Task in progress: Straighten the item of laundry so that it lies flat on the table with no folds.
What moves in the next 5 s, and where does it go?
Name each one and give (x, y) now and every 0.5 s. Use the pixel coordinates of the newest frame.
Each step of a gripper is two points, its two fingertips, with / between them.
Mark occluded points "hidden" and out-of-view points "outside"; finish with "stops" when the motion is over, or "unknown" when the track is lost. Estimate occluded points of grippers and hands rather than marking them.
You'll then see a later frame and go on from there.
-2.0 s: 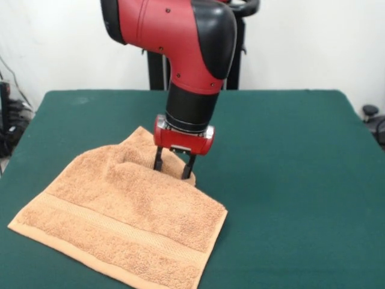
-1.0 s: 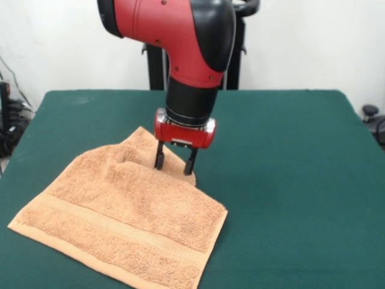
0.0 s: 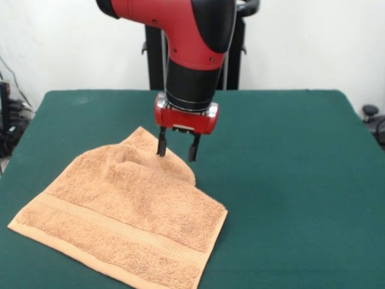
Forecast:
orange towel: (129, 213) (129, 213) (129, 213) (129, 213) (130, 213) (131, 213) (132, 213) (136, 208) (168, 192) (205, 183) (226, 179)
gripper: (188, 159)/(167, 154) (190, 170)/(170, 166) (190, 173)/(170, 169) (190, 173)/(170, 169) (188, 174)/(175, 171) (181, 173)/(181, 173) (183, 171)/(182, 171) (187, 157)/(186, 157) (221, 141)/(221, 141) (262, 136)/(262, 136) (284, 125)/(284, 125)

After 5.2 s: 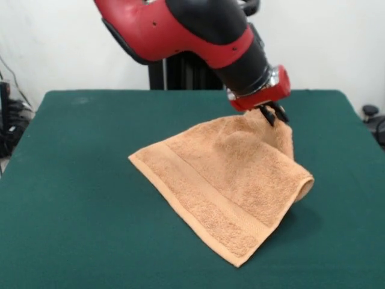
orange towel: (230, 178) (234, 176) (246, 172) (257, 173) (259, 171) (257, 168) (253, 168) (251, 169) (255, 167) stops
gripper: (284, 121)/(284, 121) (286, 113)/(286, 114) (298, 99)/(298, 100) (307, 105)/(307, 105) (309, 128)/(309, 128) (298, 126)/(298, 126) (277, 122)/(277, 122) (273, 120)/(254, 122) (262, 115)/(242, 116) (271, 86)/(250, 88) (268, 98)/(246, 101)

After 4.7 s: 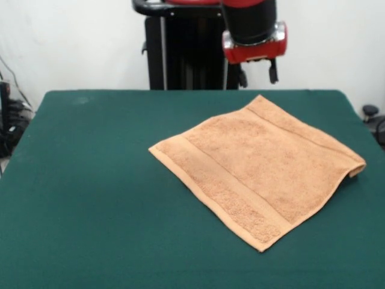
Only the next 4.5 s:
orange towel: (257, 167) (257, 167) (257, 167) (257, 168) (256, 169) (249, 176) (226, 197) (205, 213) (202, 214) (202, 214)
gripper: (273, 81)/(251, 84) (260, 127)/(237, 128) (234, 180)/(211, 180) (216, 196)/(194, 193) (215, 198)/(193, 195) (208, 203)/(188, 197) (168, 231)/(147, 222) (138, 237)/(115, 227) (97, 188)/(76, 178) (121, 146)/(99, 137)

